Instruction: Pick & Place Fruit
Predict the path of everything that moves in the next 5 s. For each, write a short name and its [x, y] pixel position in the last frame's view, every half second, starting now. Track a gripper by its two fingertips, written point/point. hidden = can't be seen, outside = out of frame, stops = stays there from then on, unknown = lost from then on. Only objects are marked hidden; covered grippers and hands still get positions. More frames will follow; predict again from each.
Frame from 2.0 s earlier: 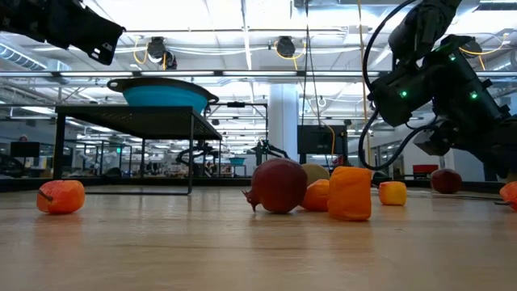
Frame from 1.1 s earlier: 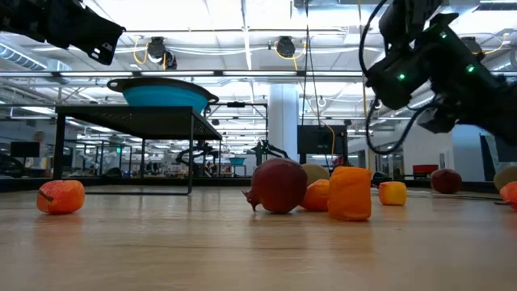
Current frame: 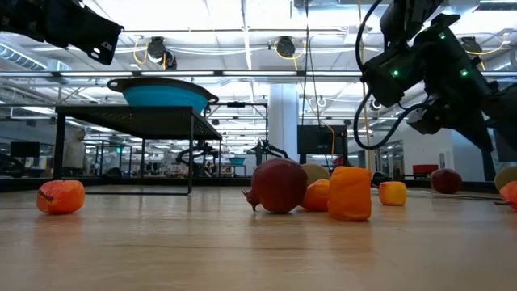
brown kiwi: [512, 181] [512, 181] [512, 181] [512, 181] [508, 177] [504, 172] [499, 168] [439, 114] [379, 59] [355, 21] [356, 0]
robot's right gripper: outside/[492, 147] outside/[481, 147] outside/[488, 142] outside/[512, 156] outside/[508, 164] outside/[514, 167] [515, 160]/[498, 154] [447, 120]/[443, 119] [377, 53]/[377, 65] [353, 8]/[346, 30] outside

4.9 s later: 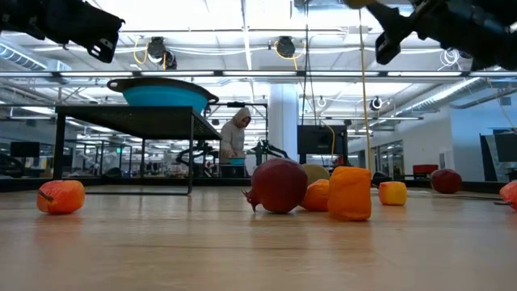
brown kiwi: [356, 0] hidden hidden hidden [339, 31] [300, 47] [290, 44] [281, 41] stops
robot's left gripper: [122, 22]/[120, 20] [122, 22]/[120, 20] [122, 22]/[120, 20] [123, 20]/[121, 18] outside outside [195, 21]/[195, 19] [238, 19]/[237, 17] [251, 21]/[250, 11] [256, 30]/outside [281, 30]/[286, 5]
robot's right gripper: outside outside outside outside [344, 29]/[343, 37] [302, 43]/[306, 52] [282, 44]/[286, 56] [279, 41]/[283, 57] [285, 28]/[286, 46] [285, 27]/[286, 45] [286, 31]/[287, 49]

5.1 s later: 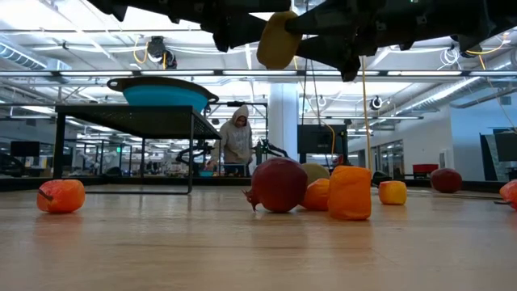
brown kiwi: [279, 40] [281, 34] [281, 34] [270, 29] [259, 24] [250, 19] hidden hidden hidden hidden [221, 1]
robot's left gripper: [282, 29]/[286, 4] [284, 22]/[285, 3] [284, 21]/[284, 8] [283, 24]/[284, 12] [268, 47]/[271, 38] outside outside outside stops
robot's right gripper: [286, 31]/[287, 49] [288, 24]/[288, 43] [288, 24]/[288, 43] [289, 30]/[289, 49] [295, 55]/[294, 74] [303, 81]/[299, 86] [306, 96]/[304, 95] [329, 80]/[328, 80] [360, 39]/[360, 39] [403, 39]/[403, 39] [416, 44]/[416, 44]

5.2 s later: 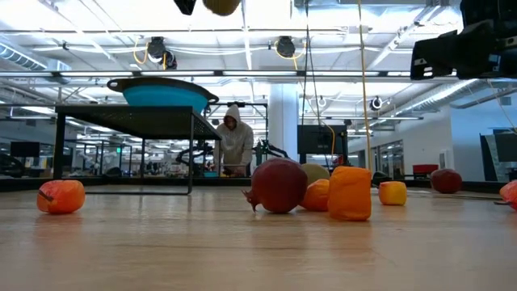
brown kiwi: [221, 1] [206, 32] [191, 57] [178, 62] [170, 79] hidden hidden hidden hidden hidden hidden
robot's left gripper: outside [214, 35]/[216, 35] [195, 44]/[203, 48] [179, 54]/[188, 55] [173, 73]/[181, 72] [177, 88]/[184, 88] [167, 93]/[175, 93] [165, 97]/[173, 97] [165, 98]/[173, 98] [164, 97]/[177, 97] [169, 72]/[184, 68]
robot's right gripper: [416, 47]/[416, 47] [417, 52]/[417, 52] [417, 52]/[417, 52] [418, 59]/[418, 59] [418, 60]/[418, 60] [419, 65]/[419, 65] stops

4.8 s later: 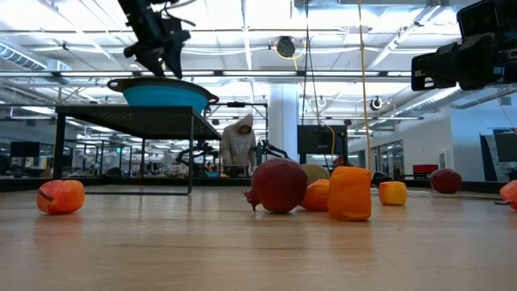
robot's left gripper: [166, 81]/[181, 79] [175, 61]/[186, 57] [197, 41]/[199, 39] [195, 31]/[195, 31] [165, 25]/[165, 25] [146, 20]/[146, 19] [140, 31]/[140, 30] [137, 26]/[136, 25] [126, 19]/[126, 19] [113, 28]/[112, 27] [102, 29]/[102, 29]
robot's right gripper: [419, 64]/[419, 64] [420, 65]/[420, 65] [420, 65]/[420, 65] [419, 59]/[419, 59] [418, 60]/[418, 60] [418, 61]/[418, 61] [410, 62]/[410, 62] [377, 66]/[377, 66] [341, 92]/[341, 92] [319, 96]/[313, 94] [319, 132]/[299, 122]

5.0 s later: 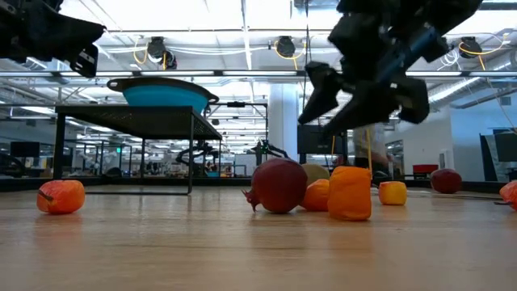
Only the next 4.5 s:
brown kiwi: [311, 181] [311, 181] [311, 181] [311, 181] [310, 181] [310, 181] [309, 181] [308, 181] [300, 167] [307, 64]
robot's right gripper: [319, 132]/[299, 122] [318, 146]/[292, 135] [335, 157]/[300, 141] [329, 167]/[294, 150] [324, 189]/[287, 173] [324, 186]/[286, 173] [319, 186]/[289, 174] [316, 185]/[293, 176] [311, 168]/[292, 162] [317, 61]/[298, 70]

